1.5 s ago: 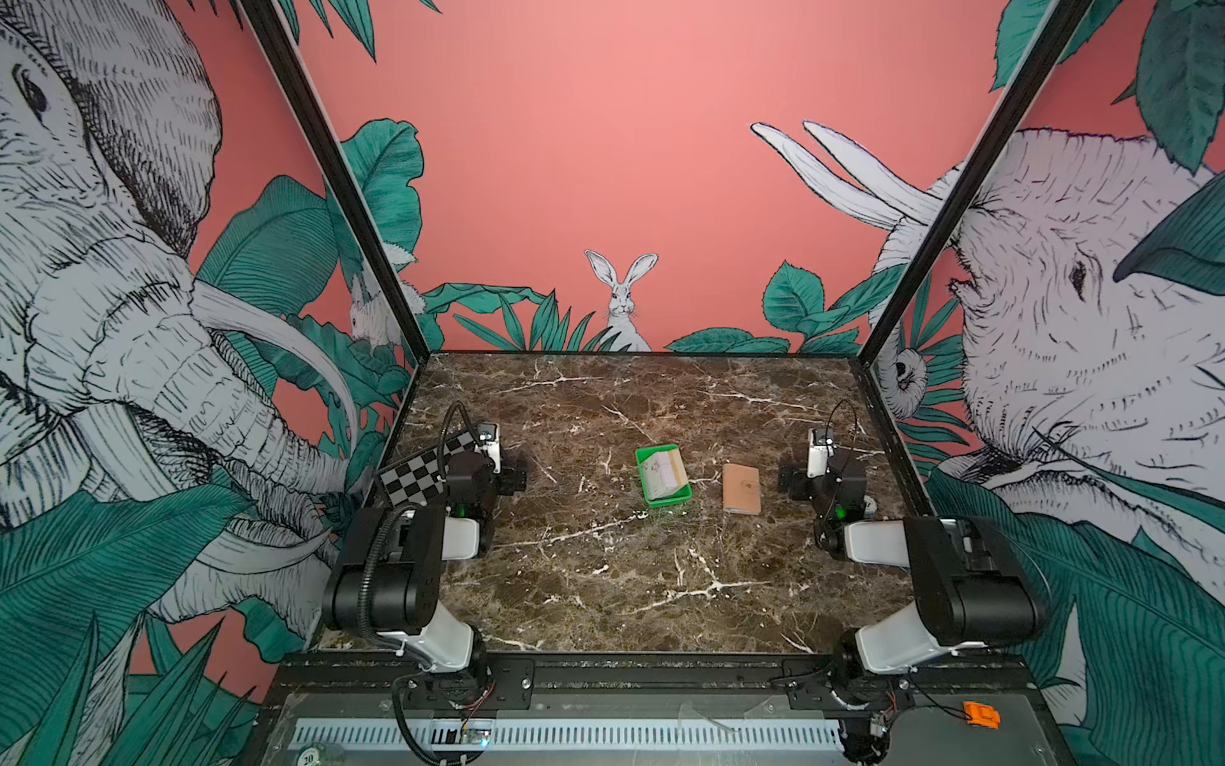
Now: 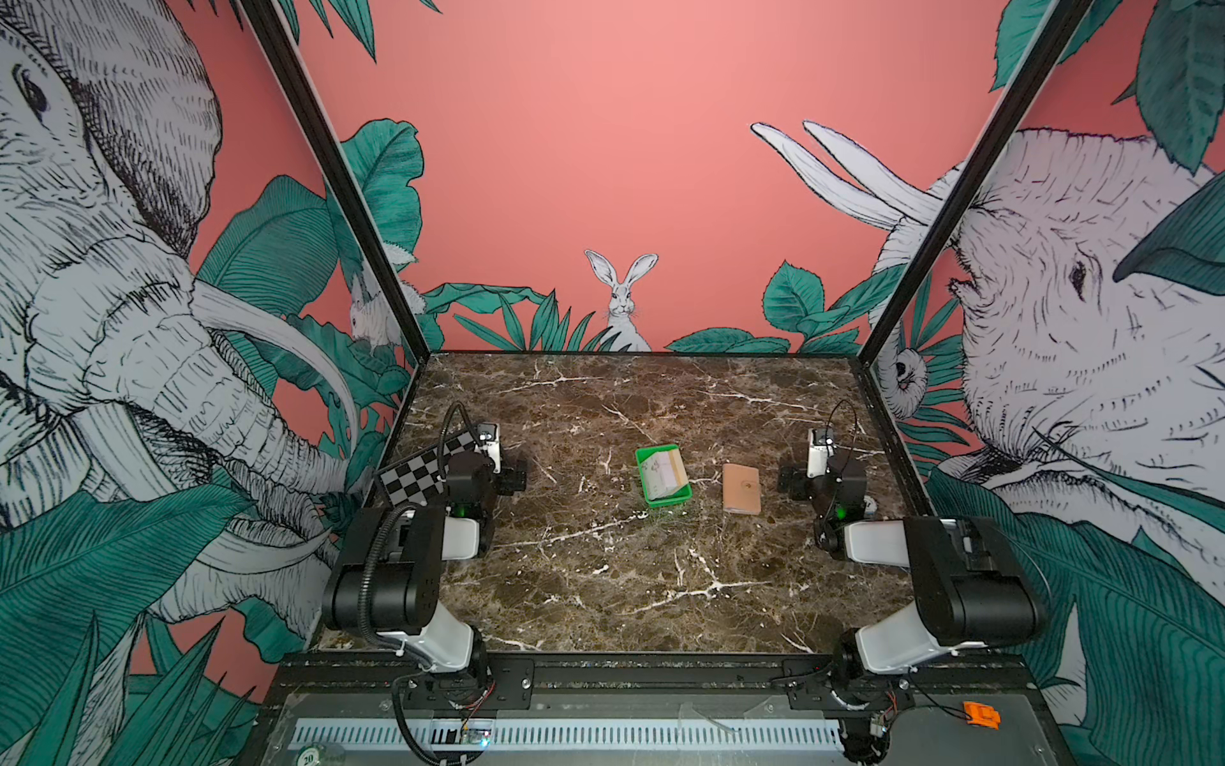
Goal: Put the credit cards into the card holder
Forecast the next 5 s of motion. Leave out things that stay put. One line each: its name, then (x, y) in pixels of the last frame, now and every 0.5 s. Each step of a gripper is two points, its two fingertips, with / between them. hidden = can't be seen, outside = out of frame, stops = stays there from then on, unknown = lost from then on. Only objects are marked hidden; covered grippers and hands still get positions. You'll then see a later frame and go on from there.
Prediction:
tan leather card holder: (741, 488) (741, 488) (741, 488) (741, 488) (741, 488) (741, 488) (741, 488) (741, 488) (739, 492) (731, 508) (723, 524)
robot's left gripper: (477, 450)/(521, 454) (477, 450)/(521, 454) (472, 443)/(518, 447) (474, 425)/(524, 426) (513, 446)/(556, 440) (556, 477)/(595, 470) (574, 489)/(603, 478) (576, 487)/(605, 478) (578, 487)/(607, 478) (589, 492)/(618, 485) (596, 493)/(628, 489)
robot's right gripper: (782, 459)/(826, 458) (782, 459)/(826, 458) (788, 456)/(834, 456) (801, 436)/(849, 441) (742, 460)/(786, 460) (716, 498)/(760, 494) (736, 521)/(777, 525) (756, 497)/(780, 505) (745, 483)/(764, 489) (740, 483)/(757, 488) (732, 507)/(744, 509)

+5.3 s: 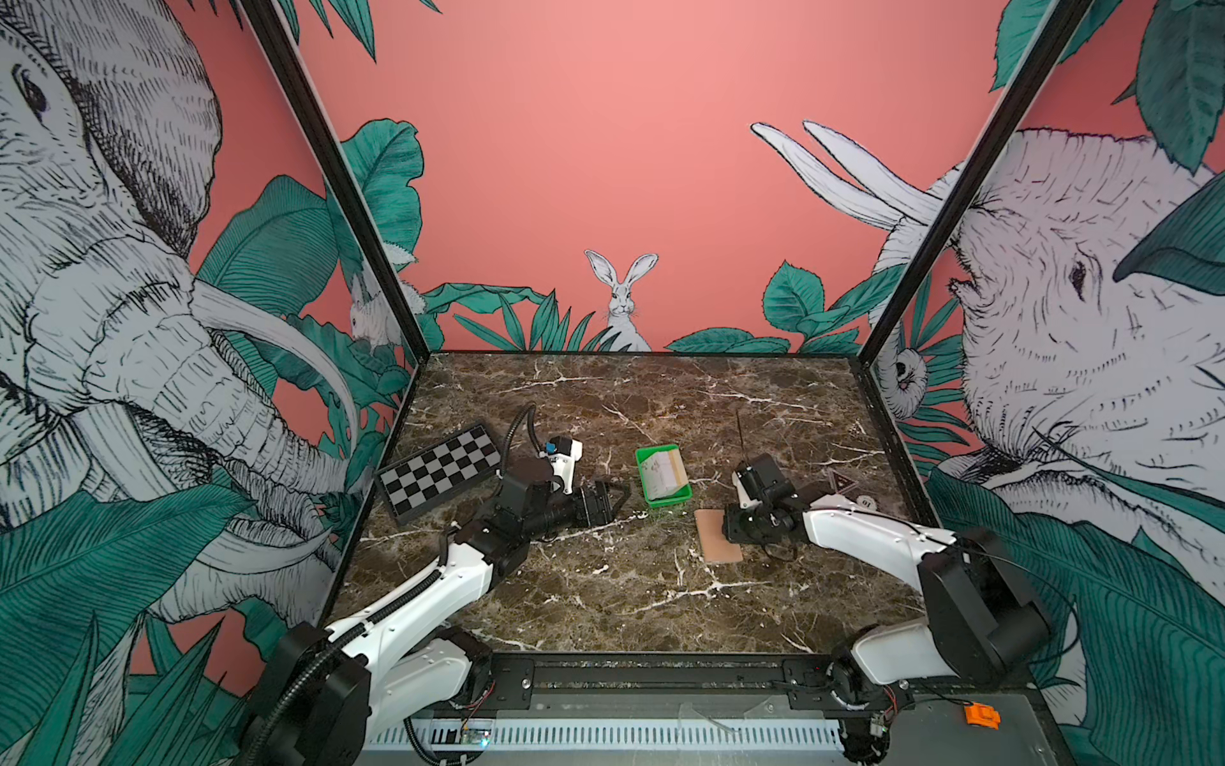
tan leather card holder: (718, 534) (701, 550) (681, 555) (667, 553) stops
robot's left gripper: (596, 495)/(630, 492) (608, 505)/(641, 502) (611, 537)/(645, 532) (616, 535)/(648, 529) (618, 538)/(648, 533) (625, 555)/(655, 552) (631, 554)/(657, 550) (623, 559)/(649, 556) (630, 563)/(655, 561) (636, 565)/(658, 563) (642, 565)/(663, 564)
robot's right gripper: (723, 530)/(734, 531) (708, 550)/(720, 551) (685, 549)/(697, 551) (668, 543)/(685, 546) (687, 533)/(707, 536) (693, 555)/(709, 557) (692, 562)/(706, 562) (698, 562)/(712, 562) (688, 566)/(700, 567) stops

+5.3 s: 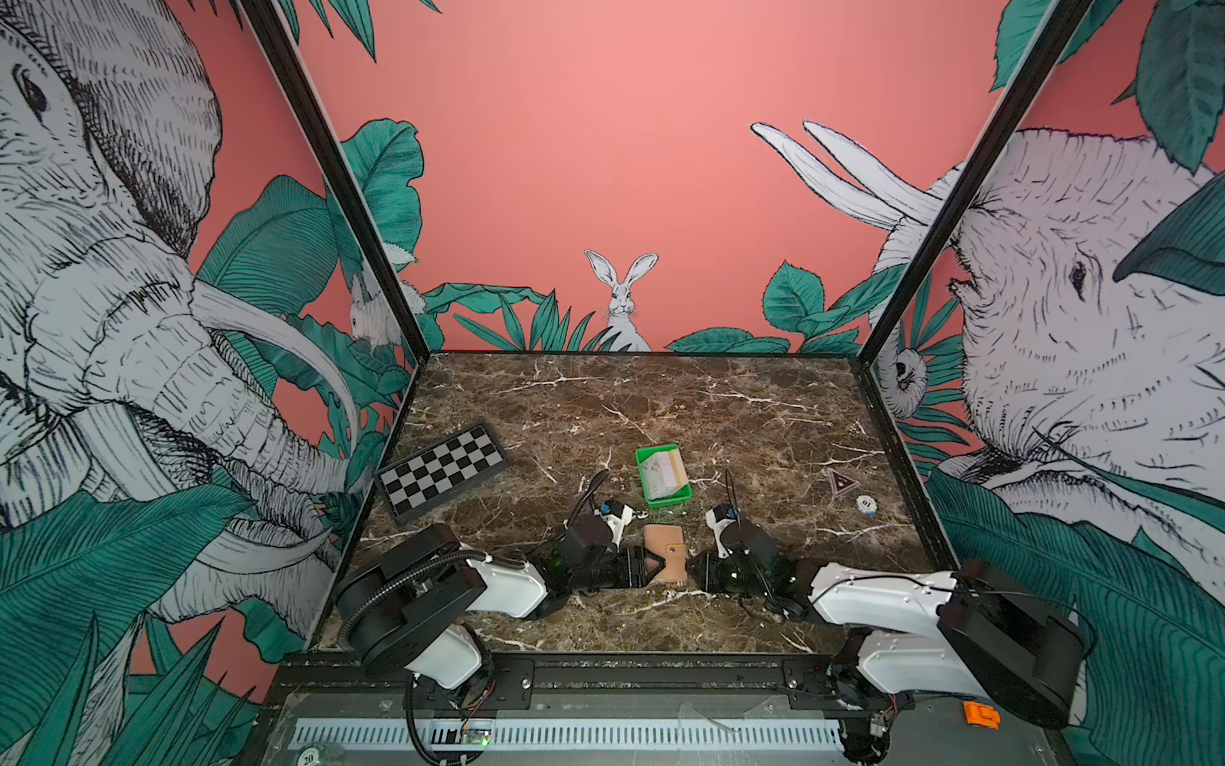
robot's right gripper: (686, 567)/(693, 568) (685, 567)/(692, 567) (684, 565)/(690, 565) (684, 565)/(689, 565) (688, 567)/(694, 567) (689, 549)/(697, 549) (680, 543)/(693, 543) (673, 550)/(685, 550) stops

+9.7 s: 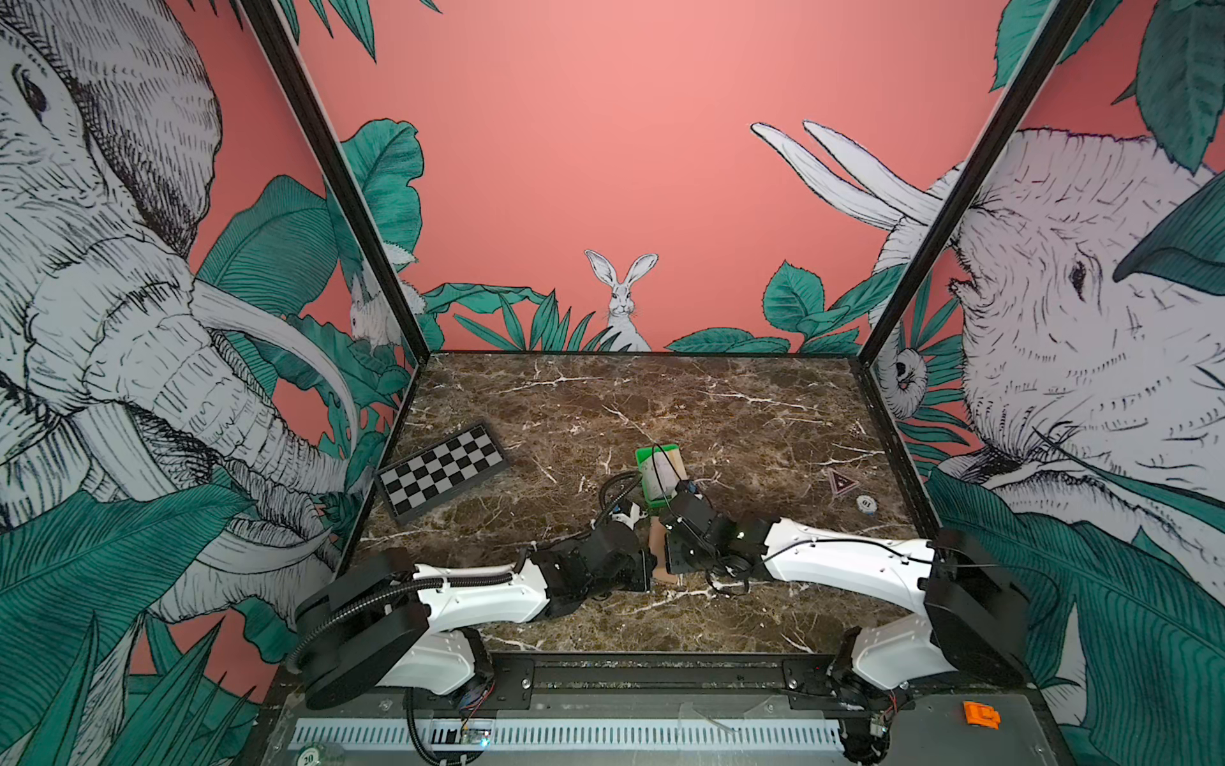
robot's left gripper: (652, 559)/(654, 559) (651, 559)/(654, 559) (651, 559)/(653, 559) (646, 561)/(648, 561) (644, 562)/(646, 561) (644, 566)/(660, 565) (639, 564)/(670, 562) (646, 561)/(677, 560) (639, 562)/(662, 561) (628, 551)/(648, 549) (632, 548)/(638, 548)

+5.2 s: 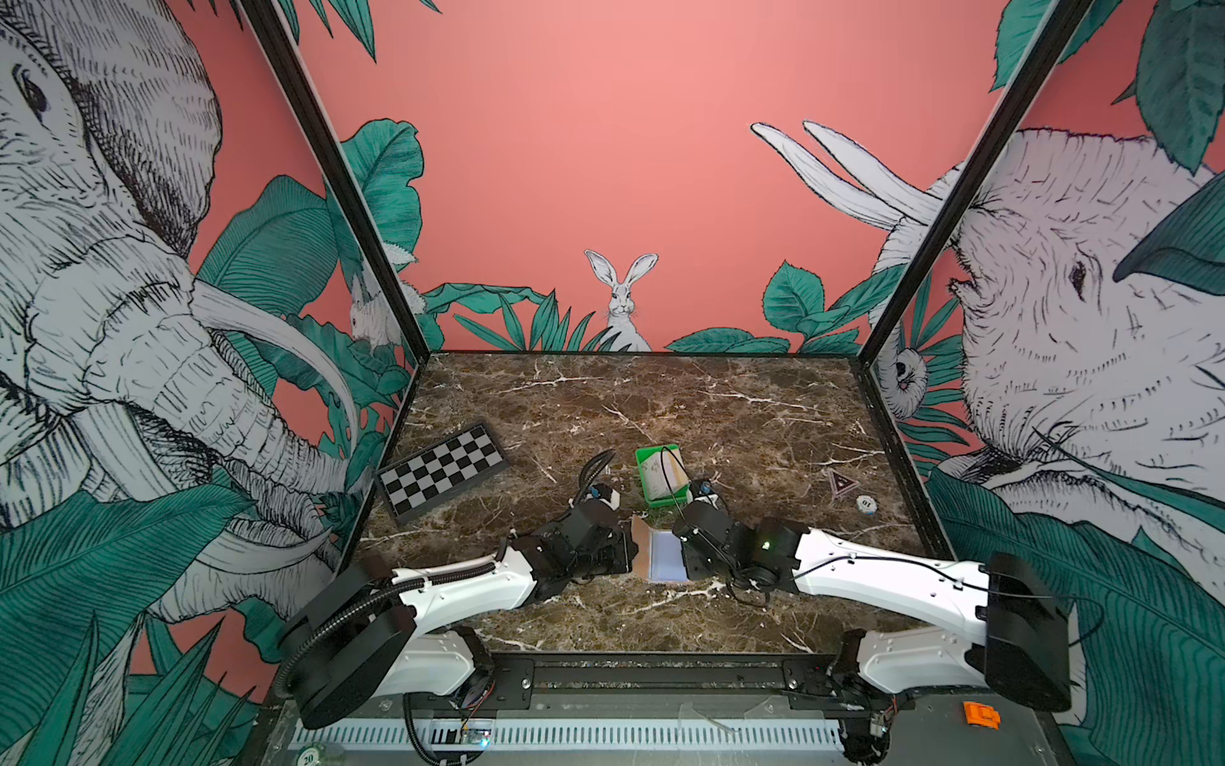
robot's right gripper: (689, 548)/(699, 546) (663, 544)/(673, 542) (644, 556)/(649, 555) (639, 564)/(639, 564) (647, 565)/(648, 564) (668, 559)/(669, 559) stops

